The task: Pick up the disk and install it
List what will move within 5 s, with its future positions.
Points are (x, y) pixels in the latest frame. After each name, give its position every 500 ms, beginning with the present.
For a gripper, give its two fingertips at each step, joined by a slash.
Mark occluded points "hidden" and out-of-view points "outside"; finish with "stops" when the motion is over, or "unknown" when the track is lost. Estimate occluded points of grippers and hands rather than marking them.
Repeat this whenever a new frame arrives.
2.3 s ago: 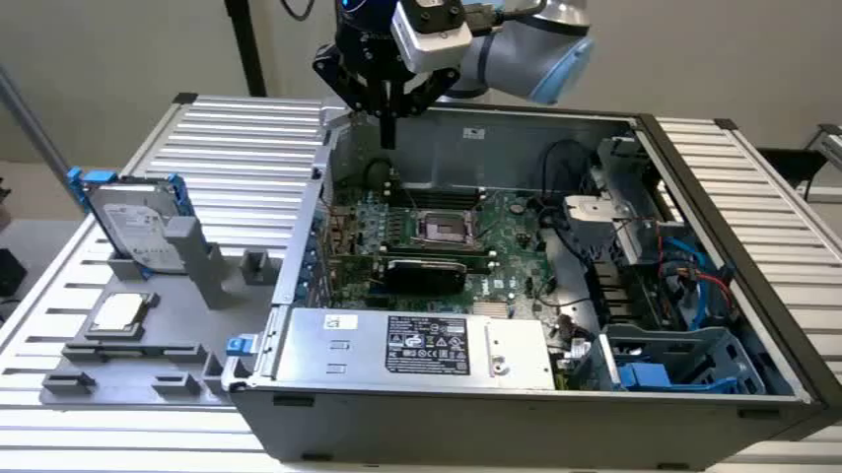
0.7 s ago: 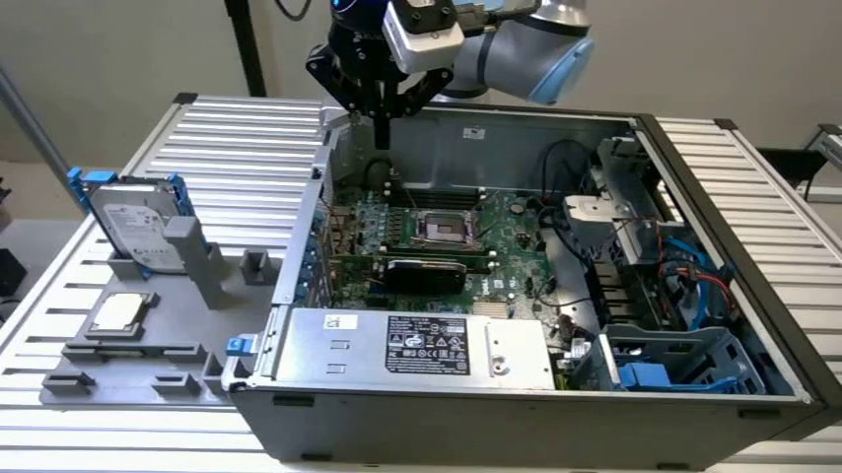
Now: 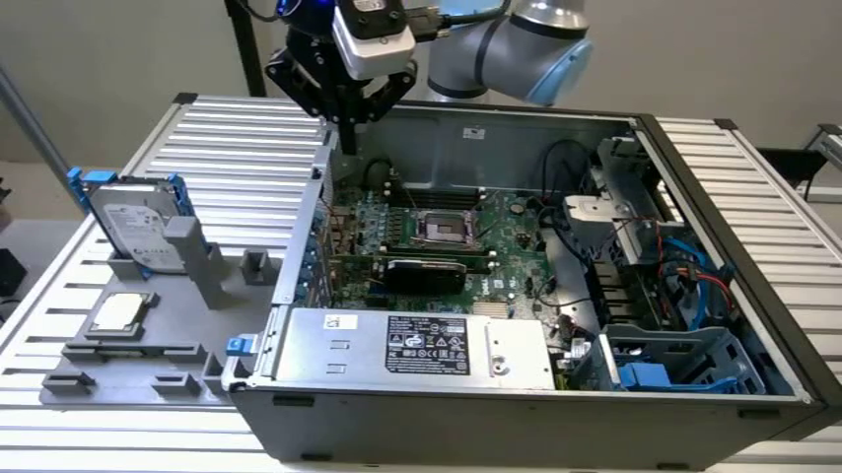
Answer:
gripper: (350, 152)/(350, 151) (327, 155)/(326, 155) (303, 156)/(303, 156) (280, 156)/(279, 156) (256, 155)/(255, 155) (232, 155)/(232, 155) (208, 154)/(208, 154) (185, 153)/(184, 153) (162, 151)/(161, 151) (141, 148)/(140, 148) (120, 146)/(120, 146)

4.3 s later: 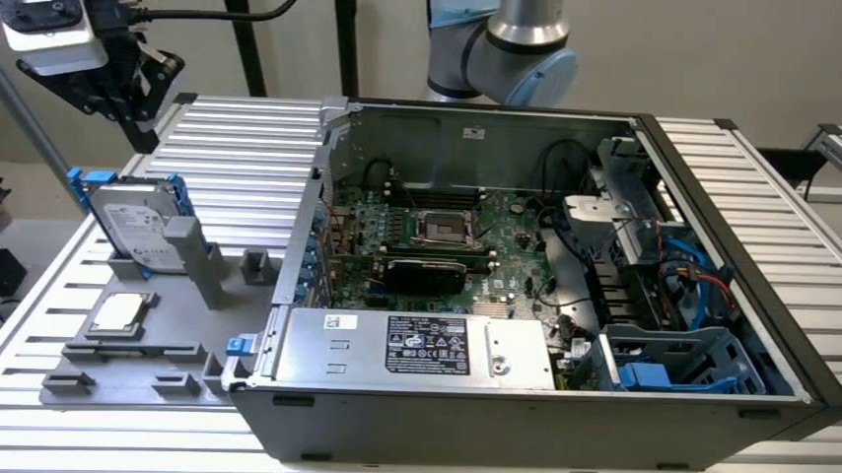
gripper: (149, 149)/(149, 149) (128, 147)/(128, 147) (108, 145)/(108, 145) (89, 143)/(88, 143) (79, 143)/(79, 143) stops

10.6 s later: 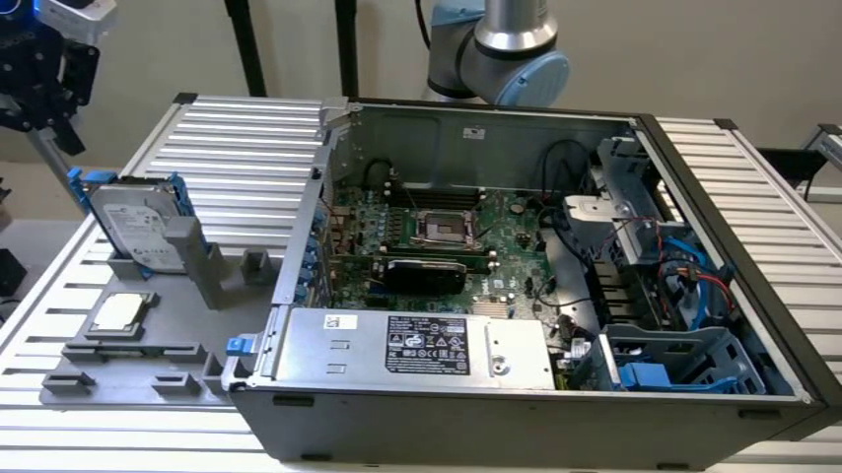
gripper: (76, 152)/(75, 152) (78, 153)/(77, 153) (82, 154)/(81, 154) (82, 155)/(81, 155) (81, 155)/(81, 155) (81, 155)/(81, 155) (84, 153)/(84, 153) (86, 151)/(86, 151) (86, 150)/(86, 151) (88, 149)/(84, 153) (94, 142)/(79, 161)

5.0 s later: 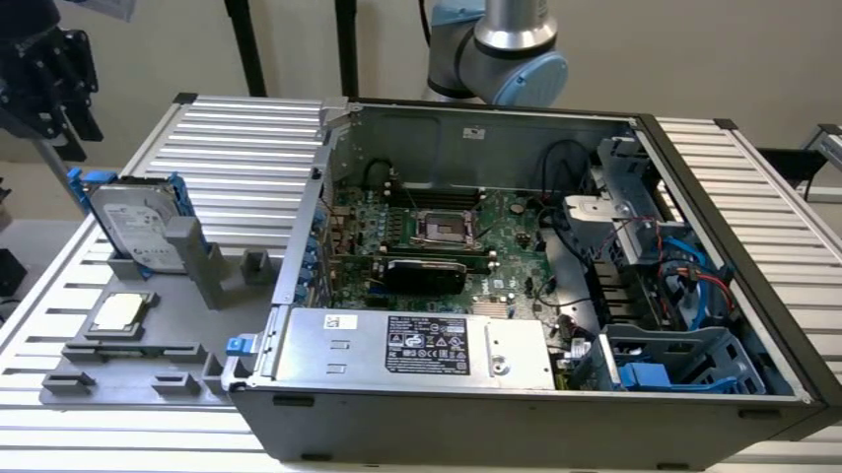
gripper: (94, 142)/(79, 161) (98, 146)/(82, 169) (102, 153)/(86, 176) (106, 160)/(90, 183) (109, 166)/(94, 189) (113, 173)/(98, 196) (116, 179)/(102, 202) (120, 185)/(106, 208) (123, 190)/(109, 213) stops

